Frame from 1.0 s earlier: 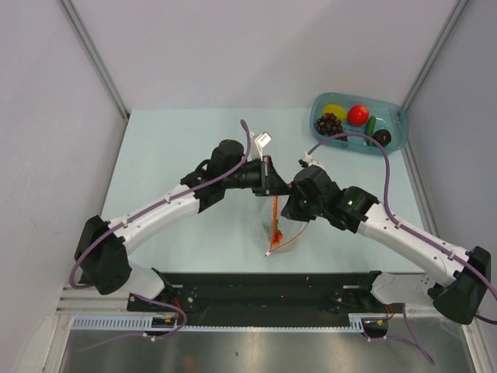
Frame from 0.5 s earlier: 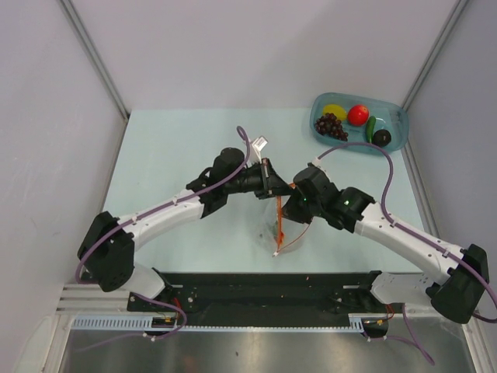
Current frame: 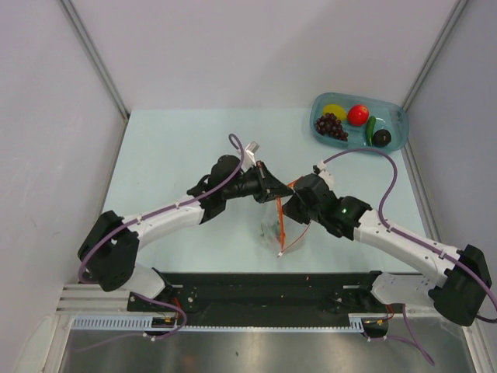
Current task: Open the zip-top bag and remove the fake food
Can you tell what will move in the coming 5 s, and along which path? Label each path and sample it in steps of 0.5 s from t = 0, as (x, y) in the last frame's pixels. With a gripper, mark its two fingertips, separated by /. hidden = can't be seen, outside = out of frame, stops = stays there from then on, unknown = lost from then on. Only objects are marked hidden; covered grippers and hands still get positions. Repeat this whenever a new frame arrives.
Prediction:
clear zip-top bag with orange zipper: (283, 223) (283, 223) (282, 225) (282, 225) (279, 225) (278, 227) (283, 230) (288, 235) (281, 232) (276, 230) (270, 223)
fake red berry sprig with green leaves: (275, 231) (271, 232) (271, 235) (270, 237) (265, 236) (263, 236) (274, 234) (276, 230) (271, 224) (282, 213) (313, 178)
robot's left gripper: (294, 192)/(294, 192) (300, 194)/(300, 194) (301, 197)/(301, 197) (301, 195)/(301, 195) (300, 197)/(300, 197) (296, 203)/(296, 203) (287, 204)/(287, 204) (281, 209)/(281, 209) (284, 199)/(284, 199) (278, 200)/(278, 200) (268, 194)/(268, 194)
robot's right gripper: (282, 209)/(282, 209) (285, 210)/(285, 210) (284, 230)/(284, 230) (279, 232)/(280, 232) (271, 233)/(282, 234) (273, 236)/(278, 237) (282, 232)/(287, 233) (279, 221)/(284, 222) (274, 210)/(280, 211) (286, 213)/(292, 214) (324, 164)/(329, 167)

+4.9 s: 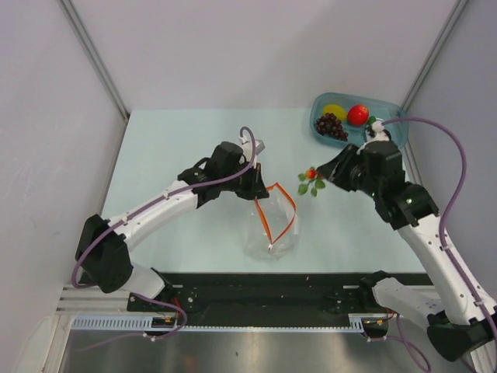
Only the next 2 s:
clear zip-top bag with orange zipper: (272, 224) (252, 213) (232, 201) stops
fake red berry sprig with green leaves: (311, 181) (334, 150) (358, 120) (360, 134) hidden
robot's left gripper: (268, 194)/(268, 194) (256, 184)/(256, 184) (251, 177)/(252, 177) (253, 168)/(270, 176) (255, 177)/(271, 185)
robot's right gripper: (320, 169)/(325, 172) (366, 137)/(370, 141) (369, 112)/(373, 116) (360, 120)/(372, 132) (315, 140)/(338, 151)

